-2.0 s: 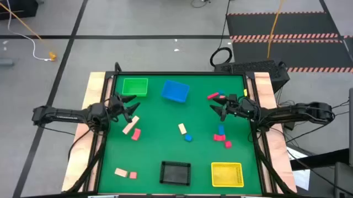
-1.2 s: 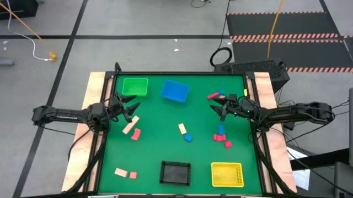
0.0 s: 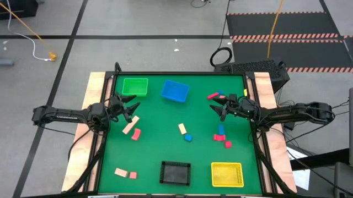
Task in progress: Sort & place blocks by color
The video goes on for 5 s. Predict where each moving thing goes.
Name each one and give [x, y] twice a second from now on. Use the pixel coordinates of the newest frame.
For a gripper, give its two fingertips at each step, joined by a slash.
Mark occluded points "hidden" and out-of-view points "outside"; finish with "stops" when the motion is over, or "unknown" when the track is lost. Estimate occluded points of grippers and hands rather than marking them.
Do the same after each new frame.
robot's right gripper: [210, 106]/[213, 101] [210, 106]/[213, 101] [210, 106]/[213, 101] [211, 104]/[214, 99] [211, 103]/[214, 97] [210, 99]/[212, 92] [208, 85]/[214, 80] [211, 86]/[218, 85] [216, 93]/[224, 94] [217, 97]/[226, 98] [220, 99]/[225, 99]

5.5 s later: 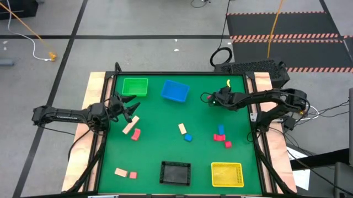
red cube: hidden [201, 126] [209, 136] [222, 153] [235, 169] [232, 170] stops
robot's left gripper: [137, 96]/[141, 103] [137, 96]/[141, 103] [137, 96]/[141, 103] [137, 96]/[141, 103] [137, 96]/[141, 103] [137, 96]/[141, 103] [137, 96]/[141, 103] [137, 95]/[140, 102] [137, 96]/[139, 101] [139, 97]/[142, 102] [143, 98]/[148, 103]
robot's right gripper: [218, 99]/[222, 99] [207, 116]/[210, 115] [208, 155]/[210, 155] [225, 173]/[229, 174] [235, 176]/[240, 176] [234, 176]/[241, 175] [224, 174]/[226, 171] [215, 168]/[211, 162] [209, 161]/[205, 154] [201, 146]/[198, 138] [194, 121]/[195, 114]

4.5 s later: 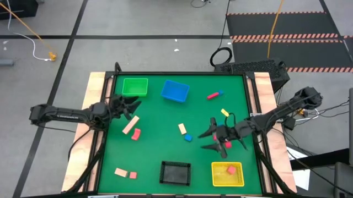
long wooden block: [131, 125] [131, 125] [131, 125] [131, 125] [131, 125] [132, 121] [137, 103] [142, 85] hidden [137, 90] hidden
robot's left gripper: [139, 97]/[142, 102] [143, 98]/[148, 103] [124, 113]/[131, 116] [124, 122]/[131, 125] [126, 122]/[133, 126] [128, 123]/[131, 125] [140, 110]/[143, 113] [141, 83]/[144, 87] [132, 80]/[135, 82] [132, 80]/[138, 82] [143, 85]/[147, 87]
robot's right gripper: [201, 146]/[198, 138] [194, 121]/[195, 114] [194, 108]/[197, 103] [194, 108]/[197, 102] [194, 108]/[197, 102] [194, 108]/[197, 102] [194, 108]/[197, 102] [194, 108]/[197, 102] [196, 109]/[200, 103] stops

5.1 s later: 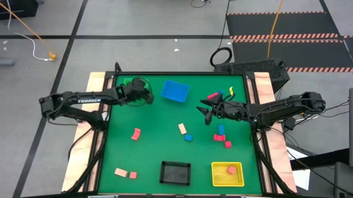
red arch block: [136, 134] [136, 134] [136, 134] [136, 134] [136, 134] [136, 134] hidden [163, 115] [174, 105] [177, 109] [182, 114]
robot's left gripper: [148, 90]/[152, 92] [152, 121]/[154, 123] [139, 128]/[142, 130] [137, 128]/[143, 132] [133, 128]/[141, 133] [133, 129]/[140, 133] [139, 126]/[143, 128] [170, 107]/[173, 111] [178, 104]/[179, 109] [180, 104]/[180, 108] [185, 109]/[186, 113]
robot's right gripper: [196, 107]/[200, 101] [196, 107]/[200, 101] [197, 107]/[200, 102] [197, 107]/[200, 102] [197, 108]/[200, 102] [197, 108]/[200, 102] [197, 108]/[200, 102] [196, 108]/[199, 103] [194, 112]/[195, 106] [192, 115]/[192, 106] [187, 122]/[186, 112]

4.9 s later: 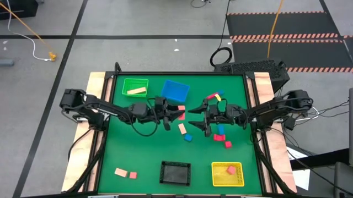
red arch block: [181, 113] [183, 117] [183, 117] [184, 115] [186, 112] [204, 136] [222, 165] [226, 167] [224, 169] [218, 174] [218, 174]
robot's left gripper: [184, 108]/[185, 112] [186, 112]/[186, 116] [186, 113]/[186, 118] [186, 111]/[186, 116] [185, 106]/[187, 117] [182, 104]/[186, 114] [176, 104]/[182, 112] [173, 106]/[179, 114] [172, 108]/[178, 116] [174, 112]/[178, 122] [173, 111]/[179, 119]
robot's right gripper: [189, 122]/[188, 112] [183, 122]/[182, 112] [182, 121]/[181, 113] [181, 119]/[181, 116] [185, 114]/[186, 111] [204, 140]/[204, 138] [222, 168]/[224, 166] [228, 171]/[231, 170] [227, 170]/[232, 169] [223, 172]/[225, 168] [214, 159]/[211, 153]

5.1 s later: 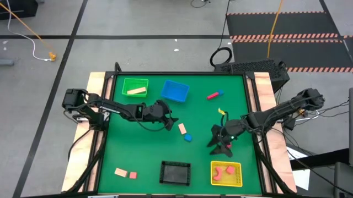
blue cube: [188, 137] [188, 137] [188, 137] [188, 137] [188, 137] [188, 137] [188, 137] [187, 132] [184, 121] [184, 105] [184, 90]
robot's left gripper: [172, 113]/[178, 120] [159, 131]/[164, 140] [159, 134]/[164, 142] [160, 134]/[165, 143] [159, 136]/[164, 145] [160, 135]/[164, 144] [160, 135]/[164, 144] [160, 134]/[164, 144] [161, 132]/[166, 141] [167, 126]/[172, 135] [168, 119]/[174, 127]
robot's right gripper: [210, 154]/[208, 147] [198, 125]/[202, 119] [191, 130]/[194, 125] [188, 138]/[191, 131] [185, 141]/[187, 133] [186, 140]/[189, 132] [187, 138]/[189, 132] [187, 140]/[188, 136] [184, 128]/[185, 125] [181, 98]/[183, 96] [182, 92]/[184, 89]

